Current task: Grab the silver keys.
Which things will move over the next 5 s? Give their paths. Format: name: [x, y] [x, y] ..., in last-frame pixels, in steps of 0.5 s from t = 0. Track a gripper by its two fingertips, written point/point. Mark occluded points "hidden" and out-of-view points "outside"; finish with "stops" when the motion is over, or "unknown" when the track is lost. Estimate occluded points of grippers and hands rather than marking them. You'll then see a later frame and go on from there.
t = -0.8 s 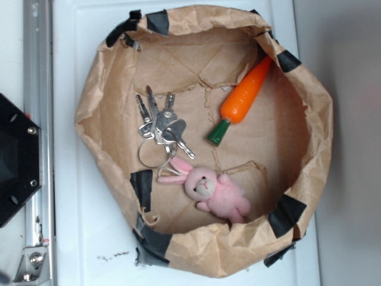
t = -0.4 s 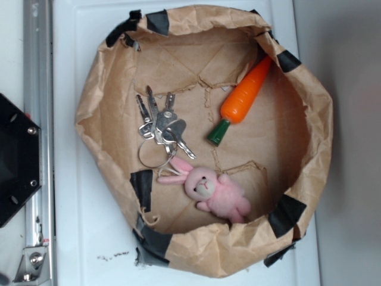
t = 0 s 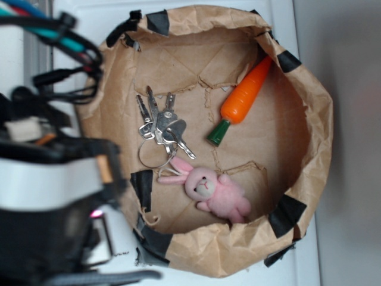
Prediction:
robot's right gripper: [74, 144]/[90, 228] [150, 135]/[176, 204] [167, 105]/[191, 163] [161, 110]/[177, 165] [163, 127]/[174, 180] [162, 128]/[172, 181] [156, 131]/[165, 184] [149, 131]/[159, 183] [161, 135]/[172, 185] [160, 130]/[172, 180] [162, 131]/[174, 180]

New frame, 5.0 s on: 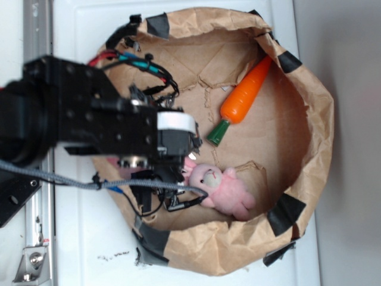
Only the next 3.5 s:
silver keys on a ring: [164, 126] [172, 129] [176, 129] hidden hidden hidden hidden [204, 113]
pink plush bunny: [217, 188] [218, 184] [218, 175] [222, 171] [226, 167] [230, 161] [233, 150] [236, 141]
robot's right gripper: [162, 131]/[174, 180] [167, 140]/[178, 179] [170, 144]/[178, 175] [171, 148]/[177, 171] [171, 148]/[175, 163] [172, 144]/[176, 158] [174, 141]/[179, 156] [209, 140]/[219, 157]

